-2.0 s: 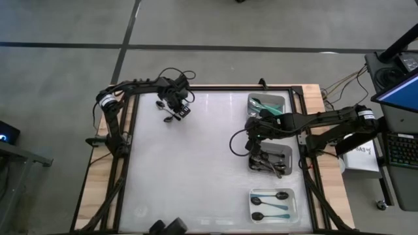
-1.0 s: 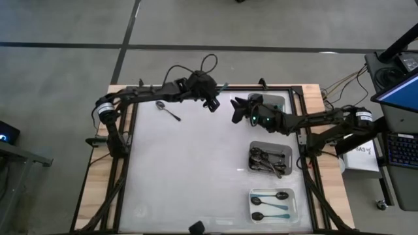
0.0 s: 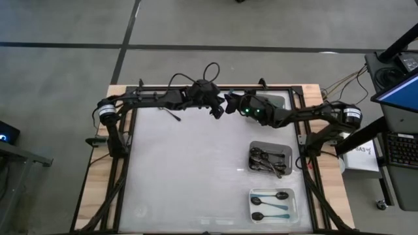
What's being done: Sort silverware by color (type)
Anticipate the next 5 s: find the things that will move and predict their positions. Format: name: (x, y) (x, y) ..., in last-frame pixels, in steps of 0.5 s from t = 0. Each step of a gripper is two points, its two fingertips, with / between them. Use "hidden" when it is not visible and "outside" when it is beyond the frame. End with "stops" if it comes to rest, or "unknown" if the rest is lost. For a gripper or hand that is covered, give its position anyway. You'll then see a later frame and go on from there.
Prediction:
black spoon with blue handle: (221, 101) (222, 102) (234, 104) (256, 146) (266, 172) (268, 186) (270, 200) (272, 203) stops
robot's left gripper: (224, 99)/(224, 99) (225, 100)/(225, 100) (221, 102)/(222, 104) (216, 107)/(217, 109) (213, 109)/(214, 111) (211, 110)/(213, 112) (206, 113)/(207, 115) (176, 110)/(176, 113) (167, 108)/(167, 111) (170, 110)/(170, 112) (170, 112)/(169, 114)
robot's right gripper: (225, 93)/(229, 92) (227, 92)/(227, 92) (229, 90)/(229, 90) (248, 129)/(248, 129) (263, 173)/(263, 173) (266, 194)/(266, 194) (262, 197)/(262, 196) (261, 187)/(262, 187) (254, 175)/(254, 174) (253, 166)/(253, 166) (253, 166)/(253, 166)

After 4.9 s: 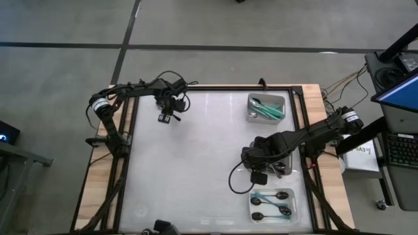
dark metal spoon: (167, 110) (167, 110) (167, 111) (177, 115) (195, 119) (202, 123) (203, 121) (204, 109) (209, 100) (216, 98) (218, 97)
robot's left gripper: (171, 111)/(171, 113) (170, 113)/(170, 115) (171, 114)/(171, 116) (173, 115)/(173, 115) (202, 116)/(202, 116) (206, 123)/(206, 123) (206, 121)/(206, 121) (210, 117)/(210, 117) (209, 94)/(209, 94) (217, 95)/(217, 95) (219, 92)/(219, 92)
robot's right gripper: (253, 166)/(253, 166) (252, 165)/(252, 165) (251, 164)/(251, 163) (248, 156)/(248, 156) (241, 128)/(241, 128) (227, 115)/(227, 115) (221, 99)/(221, 99) (220, 99)/(222, 96) (222, 88)/(225, 86) (222, 86)/(225, 85) (222, 84)/(222, 84)

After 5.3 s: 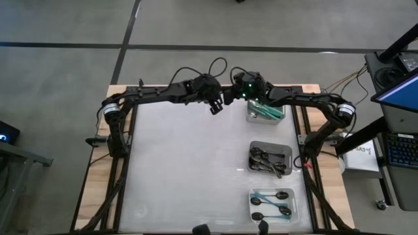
dark metal spoon: (219, 97) (245, 112) (257, 125) (260, 135) (262, 140) (262, 140) (262, 140) (261, 140) (259, 139) (256, 132) (265, 150)
robot's left gripper: (219, 93)/(219, 93) (212, 97)/(213, 100) (209, 95)/(210, 98) (207, 94)/(208, 97) (206, 95)/(207, 98) (203, 96)/(204, 98) (189, 89)/(190, 92) (186, 87)/(188, 90) (184, 86)/(186, 88) stops
robot's right gripper: (222, 86)/(222, 86) (244, 93)/(244, 93) (262, 119)/(262, 119) (261, 131)/(261, 130) (262, 136)/(262, 132) (261, 137)/(262, 134) (262, 140)/(262, 137) (258, 142)/(258, 139) (256, 138)/(256, 138) (250, 131)/(250, 131) (261, 149)/(261, 149)

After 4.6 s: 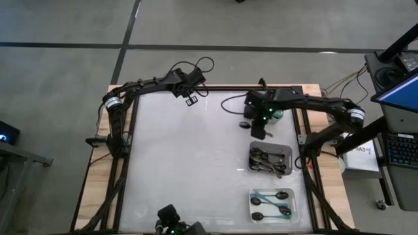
dark metal spoon: (255, 129) (267, 155) stops
robot's left gripper: (184, 86)/(186, 88) (183, 83)/(185, 86) (183, 83)/(185, 85) (183, 83)/(184, 86) (187, 87)/(188, 89) (189, 93)/(190, 95) (173, 104)/(175, 106) (169, 110)/(171, 113) (169, 117)/(170, 119) (160, 105)/(162, 106) (164, 88)/(166, 89)
robot's right gripper: (250, 128)/(250, 128) (263, 157)/(263, 157) (265, 160)/(265, 160) (265, 161)/(266, 157) (254, 135)/(254, 131) (254, 133)/(254, 130) (255, 126)/(256, 123) stops

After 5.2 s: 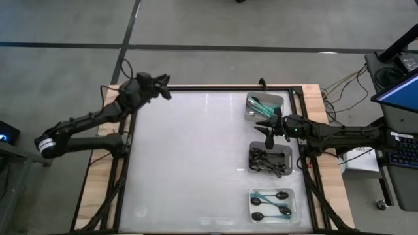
robot's left gripper: (166, 77)/(169, 77) (135, 73)/(137, 75) (125, 85)/(126, 86) (129, 86)/(130, 88) (138, 90)/(139, 92) (152, 101)/(153, 102) stops
robot's right gripper: (254, 126)/(255, 123) (255, 125)/(256, 123) (262, 121)/(263, 118) (269, 121)/(270, 118) (265, 125)/(266, 123) stops

